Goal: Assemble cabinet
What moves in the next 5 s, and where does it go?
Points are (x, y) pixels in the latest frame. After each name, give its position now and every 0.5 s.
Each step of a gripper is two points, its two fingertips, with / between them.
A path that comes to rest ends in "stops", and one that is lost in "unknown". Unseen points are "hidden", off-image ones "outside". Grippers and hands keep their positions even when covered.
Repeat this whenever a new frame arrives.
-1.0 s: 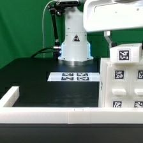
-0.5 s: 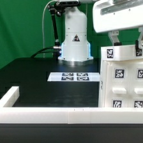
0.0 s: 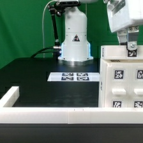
gripper: (125, 50)/(131, 49) (130, 50)/(125, 51) (132, 47)/(127, 48) (133, 44)/(130, 44) (124, 42)/outside (117, 42)/outside (116, 42)/outside (120, 44)/outside (121, 50)/(140, 46) (121, 52)/(138, 49) (119, 51)/(139, 49)

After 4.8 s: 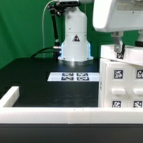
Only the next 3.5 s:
white cabinet top with tags: (127, 54) (129, 54) (130, 54) (130, 54) (129, 54) (128, 54) stops
gripper: (122, 51)/(137, 49) (119, 49)/outside (119, 49)/outside (122, 48)/(142, 50) (124, 48)/(136, 51) (128, 48)/(130, 51) (128, 48)/(132, 52) (130, 49)/(134, 52)

